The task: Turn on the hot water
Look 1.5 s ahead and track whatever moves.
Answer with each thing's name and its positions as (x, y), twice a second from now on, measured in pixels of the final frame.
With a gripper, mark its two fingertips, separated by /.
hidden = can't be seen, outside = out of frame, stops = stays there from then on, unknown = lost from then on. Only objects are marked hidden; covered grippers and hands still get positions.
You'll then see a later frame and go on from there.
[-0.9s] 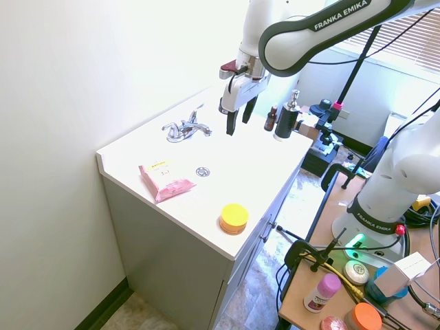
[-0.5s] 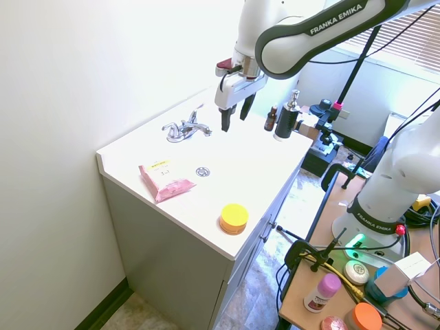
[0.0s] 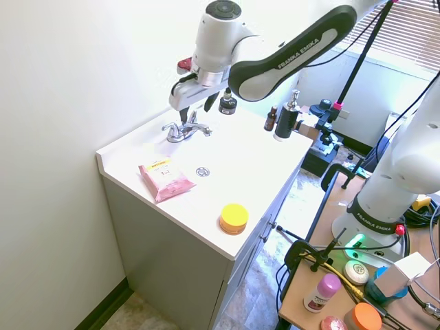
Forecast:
robot gripper: (184, 123)/(206, 111) (160, 123)/(183, 112) (167, 127)/(188, 114) (179, 128)/(198, 114)

